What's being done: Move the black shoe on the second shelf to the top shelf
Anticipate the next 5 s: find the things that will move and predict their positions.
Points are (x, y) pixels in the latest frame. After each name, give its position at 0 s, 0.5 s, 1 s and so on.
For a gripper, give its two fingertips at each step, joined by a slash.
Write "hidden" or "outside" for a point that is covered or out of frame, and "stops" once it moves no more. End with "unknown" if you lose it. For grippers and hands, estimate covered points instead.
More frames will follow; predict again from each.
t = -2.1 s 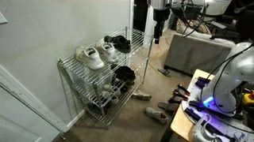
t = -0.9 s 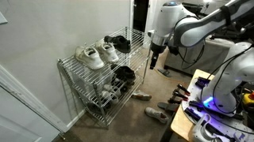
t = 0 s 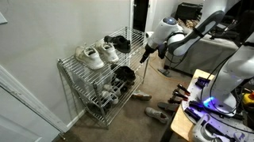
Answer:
gripper: (145, 55)/(141, 62) (140, 61)/(136, 68) (139, 62)/(135, 69) (141, 63)/(137, 69) (138, 66)/(133, 72) (136, 69)/(131, 75) (133, 72)/(128, 77) (133, 68)/(128, 73) (136, 68)/(130, 72) (137, 69)/(131, 73) (136, 71)/(132, 73)

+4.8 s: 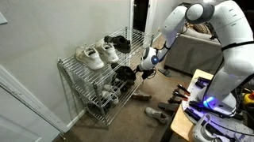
black shoe: (123, 72) (124, 72) (124, 73) (129, 75) (138, 76) (151, 72) (156, 61) (157, 53) (158, 51) (159, 49) (159, 43)
gripper: (137, 70)/(132, 73) (135, 72)/(133, 74) (134, 73)/(134, 73) (139, 75)/(138, 76) (149, 72)/(148, 72) (162, 67)/(161, 68) (168, 58)/(167, 59) (169, 50)/(168, 50) (170, 47)/(169, 48) (172, 43)/(171, 44) (172, 38)/(171, 39)

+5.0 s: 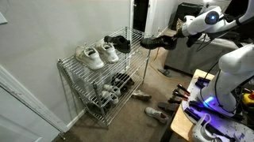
black shoe: (159, 43) (153, 39) (147, 36) (141, 33) (140, 35) (139, 37) (138, 36) (134, 34) (132, 37) (132, 39) (133, 39)
gripper: (172, 38)/(171, 39) (159, 43)/(158, 43) (154, 45)/(153, 45) (155, 37)/(154, 37) (154, 38)/(153, 38) (152, 41)/(151, 41) (151, 41)/(150, 41) (145, 36)/(144, 36) (141, 38)/(140, 38) (142, 37)/(138, 37) (144, 37)/(135, 37)

